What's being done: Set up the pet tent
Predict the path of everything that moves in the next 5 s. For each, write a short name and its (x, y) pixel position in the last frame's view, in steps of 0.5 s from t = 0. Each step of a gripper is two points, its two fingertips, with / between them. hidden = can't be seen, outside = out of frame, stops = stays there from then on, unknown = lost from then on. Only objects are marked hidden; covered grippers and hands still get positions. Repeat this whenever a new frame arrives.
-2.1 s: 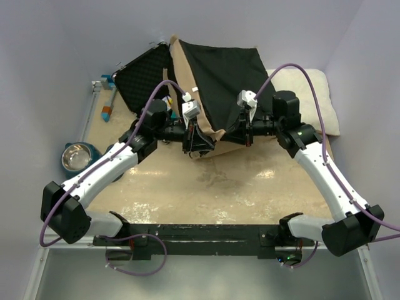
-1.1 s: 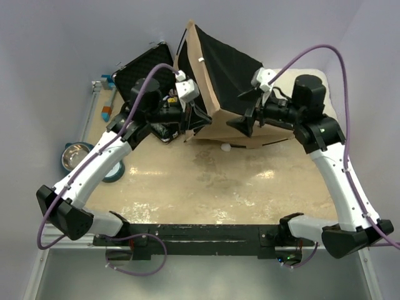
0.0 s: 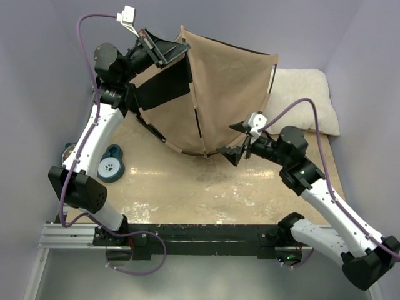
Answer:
tan fabric pet tent: (205, 93) (204, 91) (204, 91) (206, 87) (214, 91) (223, 122) (216, 152) (214, 160) stops
white fluffy cushion: (296, 101) (296, 101) (296, 101) (296, 101) (296, 101) (296, 101) (296, 101) (296, 101) (296, 101) (295, 97) (284, 66)
robot's left gripper: (188, 44)/(188, 44) (183, 41)/(183, 41) (184, 42)/(184, 42) (185, 42)/(185, 42) (177, 40)/(183, 39) (159, 49)/(173, 60) (172, 105)/(182, 125) (175, 110)/(185, 129) (166, 102)/(180, 119) (174, 120)/(181, 139) (192, 137)/(195, 157)
robot's right gripper: (217, 148)/(229, 126) (232, 149)/(235, 129) (238, 152)/(234, 135) (231, 136)/(231, 134) (240, 117)/(240, 117) (242, 103)/(242, 103) (226, 123)/(232, 115) (240, 104)/(258, 87) (280, 90)/(301, 84) (285, 109)/(285, 109) (296, 57)/(296, 57)

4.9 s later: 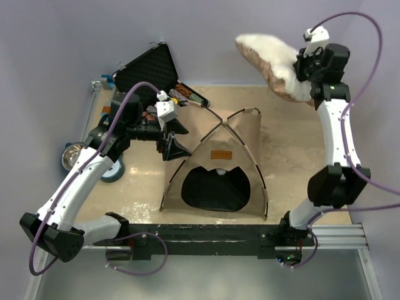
tan fabric pet tent: (214, 160) (227, 158) (261, 135) (252, 111) (251, 108) (251, 106) (250, 104) stops
white fluffy cushion: (285, 69) (273, 38) (285, 26) (288, 34) (262, 89) (235, 146) (212, 194) (213, 194) (210, 194) (189, 192) (192, 190)
robot's left gripper: (188, 132)/(192, 152) (208, 142)/(208, 142) (238, 111)/(238, 111) (239, 79)/(242, 83) (171, 41)/(189, 52) (125, 124)/(138, 120) (134, 143)/(147, 140) (165, 165)/(177, 167) (181, 174)/(181, 174) (160, 178)/(160, 177) (164, 183)/(165, 183)
robot's right gripper: (295, 65)/(295, 65) (282, 27)/(282, 27) (296, 8)/(296, 8) (304, 13)/(304, 13) (275, 68)/(275, 68) (242, 155)/(242, 155) (209, 183)/(213, 158) (229, 172)/(245, 167) (236, 172)/(253, 172) (233, 176)/(249, 177) (223, 192)/(237, 195)

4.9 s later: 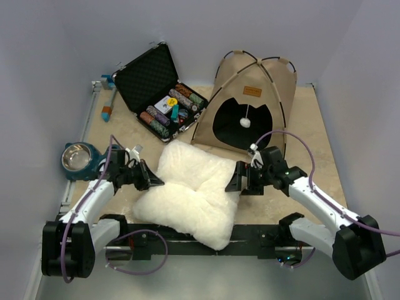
white fluffy cushion: (190, 194) (211, 165) (229, 149) (237, 144) (245, 139) (246, 143) (247, 145) (247, 143) (248, 141) (251, 136) (252, 136)
robot's left gripper: (163, 183)/(163, 183) (193, 165)/(194, 165) (226, 143)/(226, 143) (219, 139)/(219, 139) (229, 130)/(229, 130) (228, 126)/(228, 126) (230, 126)/(230, 126) (230, 126)/(230, 126) (230, 125)/(230, 125) (231, 122)/(232, 122) (216, 114)/(228, 118)
robot's right gripper: (225, 190)/(241, 194) (222, 174)/(222, 174) (238, 148)/(238, 148) (236, 139)/(237, 139) (236, 118)/(253, 118) (242, 107)/(262, 105) (240, 114)/(259, 106) (264, 115)/(286, 116) (271, 125)/(271, 125) (256, 119)/(269, 118) (254, 111)/(275, 102)

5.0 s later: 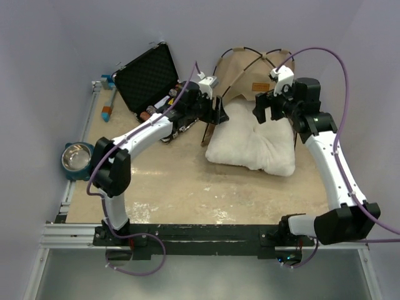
tan fabric pet tent: (251, 102) (251, 102) (251, 102) (252, 99) (253, 94) (248, 95) (243, 96) (244, 106) stops
white fluffy cushion: (252, 136) (252, 137) (251, 138) (253, 129) (254, 112) (249, 113) (244, 115) (244, 127) (244, 130) stops
robot's left gripper: (216, 114)/(228, 118) (196, 139)/(209, 144) (203, 145)/(215, 151) (222, 144)/(222, 144) (233, 120)/(233, 120) (234, 116)/(237, 117) (221, 114)/(234, 124) (216, 121)/(224, 134) (175, 94)/(186, 106) (145, 96)/(160, 103) (142, 98)/(160, 103)
robot's right gripper: (254, 111)/(275, 102) (283, 137)/(303, 144) (278, 153)/(293, 163) (277, 135)/(277, 135) (270, 104)/(270, 104) (263, 100)/(264, 100) (254, 100)/(272, 95) (248, 113)/(262, 107) (233, 124)/(243, 117) (214, 134)/(223, 127) (224, 123)/(243, 109)

